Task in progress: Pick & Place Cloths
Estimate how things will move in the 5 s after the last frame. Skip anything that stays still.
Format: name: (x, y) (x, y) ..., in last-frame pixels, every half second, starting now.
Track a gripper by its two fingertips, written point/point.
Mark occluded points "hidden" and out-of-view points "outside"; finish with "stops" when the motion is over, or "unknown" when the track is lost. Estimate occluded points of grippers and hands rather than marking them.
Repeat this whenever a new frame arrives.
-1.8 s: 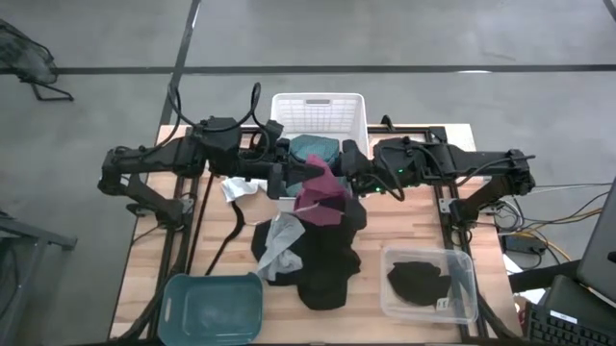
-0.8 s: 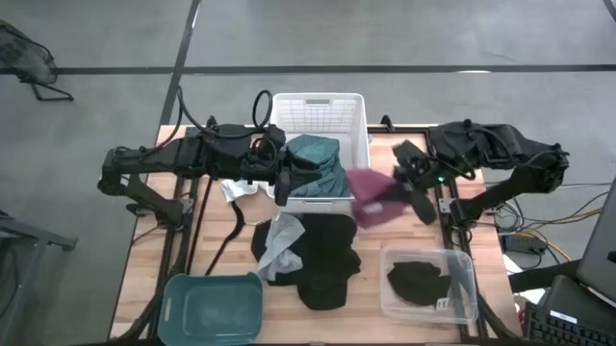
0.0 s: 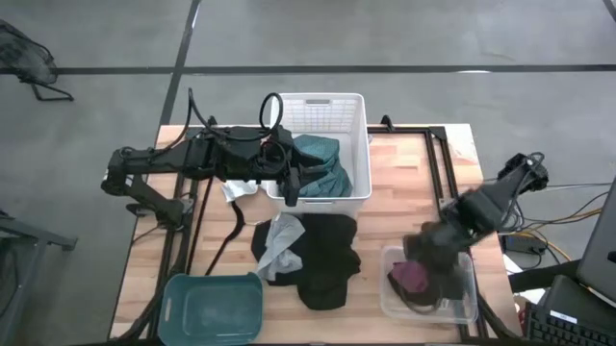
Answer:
magenta cloth: (412, 276) (415, 286) (421, 289) stops
plain white cloth: (246, 176) (246, 176) (246, 176) (246, 176) (246, 176) (246, 176) (246, 176) (246, 176) (246, 176) (239, 180) (221, 190)
robot's left gripper: (322, 162)/(326, 172) (322, 164)/(326, 173) (319, 166)/(323, 175) (281, 165)/(289, 170) (240, 161)/(250, 167) (231, 182)/(240, 186) (231, 188)/(240, 191) (236, 176)/(245, 178) (239, 183)/(247, 185) (238, 180)/(239, 181) (228, 196)/(228, 196)
robot's right gripper: (432, 281)/(432, 281) (437, 292)/(436, 286) (420, 283)/(417, 265) (391, 229)/(392, 213) (382, 219)/(382, 202) (376, 217)/(377, 199) (371, 211)/(372, 196) (365, 210)/(368, 192) (364, 205)/(367, 190) (364, 185)/(368, 175) (364, 152)/(368, 148)

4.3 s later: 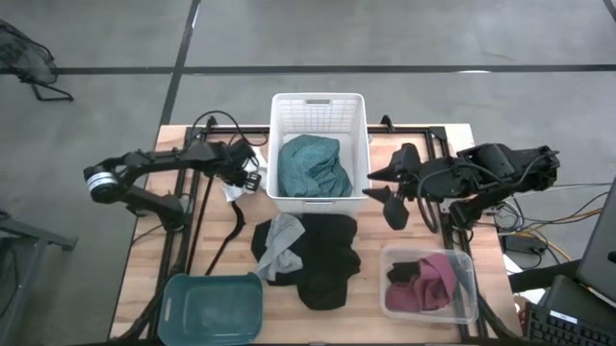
plain white cloth: (246, 176) (229, 186) (211, 196) (205, 212) (236, 253) (215, 301) (221, 302) stops
robot's left gripper: (242, 180)/(242, 181) (232, 187)/(233, 187) (211, 200)/(211, 200) (215, 196)/(215, 196) (214, 259)/(214, 259) (202, 302)/(202, 303) (194, 294)/(196, 303) (229, 246)/(234, 253) (240, 204)/(248, 208) (231, 168)/(240, 169) (228, 175)/(237, 176)
robot's right gripper: (363, 191)/(368, 178) (364, 172)/(368, 165) (361, 140)/(362, 139) (349, 132)/(349, 132) (346, 127)/(346, 127) (348, 119)/(348, 119) (344, 124)/(344, 124) (346, 125)/(346, 125) (346, 125)/(346, 125) (341, 134)/(341, 134) (341, 136)/(341, 136)

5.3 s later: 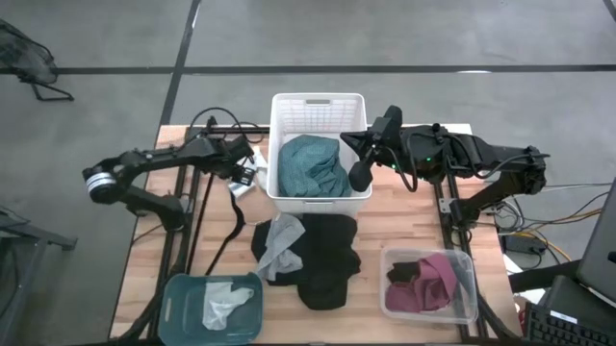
white striped socks: (247, 171) (248, 173) (249, 174) (249, 175) (234, 183) (208, 204) (182, 225) (209, 210) (241, 230) (211, 272) (208, 296)
robot's left gripper: (227, 170)/(235, 173) (229, 170)/(237, 173) (238, 173)/(239, 174) (241, 167)/(242, 167) (227, 178)/(227, 178) (210, 196)/(210, 196) (183, 205)/(183, 205) (205, 196)/(205, 196) (229, 232)/(229, 232) (189, 283)/(189, 283) (197, 304)/(197, 304)

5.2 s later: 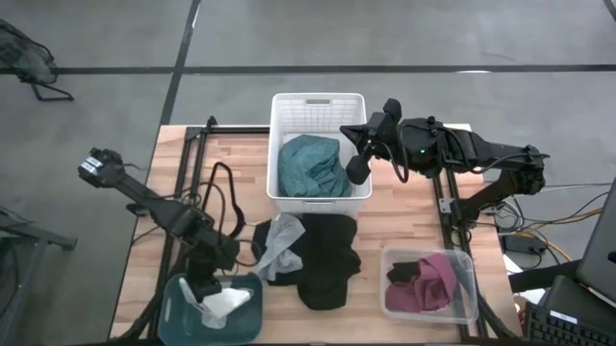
light gray cloth: (280, 247) (280, 247) (280, 247) (280, 247) (280, 247) (280, 250) (282, 250) (293, 236) (312, 198) (317, 170) (323, 175)
robot's left gripper: (197, 303)/(198, 304) (200, 295)/(204, 305) (250, 255)/(254, 264) (275, 229)/(281, 239) (271, 236)/(279, 247) (270, 242)/(278, 253) (276, 250)/(277, 250) (291, 228)/(291, 228) (304, 189)/(304, 190) (317, 167)/(317, 168) (325, 180)/(326, 181)
robot's right gripper: (341, 129)/(341, 129) (341, 129)/(341, 129) (345, 131)/(345, 131) (369, 143)/(369, 143) (369, 153)/(369, 153) (368, 153)/(368, 153) (367, 152)/(367, 152) (364, 153)/(364, 153) (334, 179)/(335, 171) (315, 192)/(319, 169) (312, 187)/(314, 169)

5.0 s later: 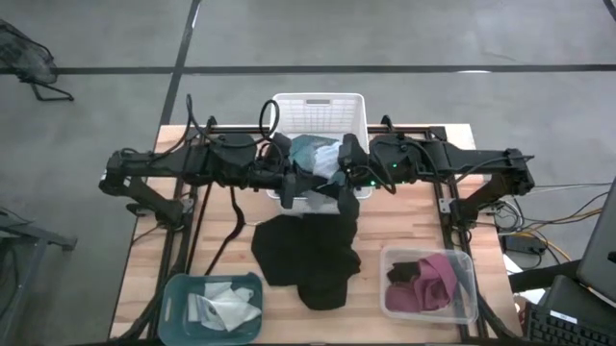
magenta cloth: (423, 286) (423, 286) (423, 286) (423, 286) (422, 293) (420, 299) stops
light gray cloth: (323, 175) (356, 205) (388, 236) (421, 266) (417, 274) (413, 281) stops
robot's left gripper: (325, 180)/(326, 181) (324, 180)/(324, 181) (324, 175)/(324, 178) (324, 175)/(325, 178) (323, 178)/(324, 181) (323, 179)/(324, 181) (311, 196)/(312, 198) (296, 238)/(296, 245) (289, 252)/(286, 263) (278, 243)/(278, 253) (260, 242)/(262, 251)
robot's right gripper: (312, 187)/(314, 169) (328, 183)/(329, 182) (387, 231)/(387, 231) (429, 274)/(429, 273) (426, 283)/(426, 283) (424, 295)/(423, 288) (406, 263)/(406, 248) (384, 207)/(387, 194) (380, 203)/(385, 190) stops

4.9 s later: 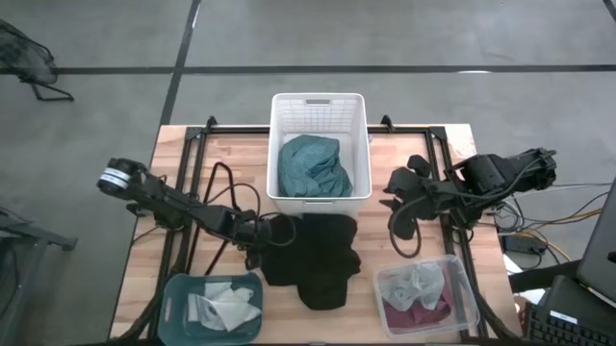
large black cloth: (310, 257) (311, 257) (314, 257) (324, 258) (334, 258) (317, 256) (313, 256) (313, 256) (313, 256) (318, 254) (328, 238)
robot's left gripper: (261, 242)/(263, 251) (262, 246)/(262, 247) (280, 249)/(280, 249) (310, 241)/(310, 241) (322, 192)/(322, 192) (311, 182)/(311, 182) (319, 178)/(319, 179) (322, 163)/(322, 164) (322, 162)/(322, 163) (321, 162)/(322, 163) (318, 155)/(319, 156)
robot's right gripper: (381, 202)/(384, 193) (381, 198)/(383, 193) (380, 191)/(381, 189) (368, 197)/(370, 191) (353, 212)/(357, 194) (346, 232)/(349, 208) (347, 263)/(347, 242) (342, 269)/(340, 249) (339, 273)/(339, 253) (337, 259)/(337, 257) (346, 235)/(346, 234)

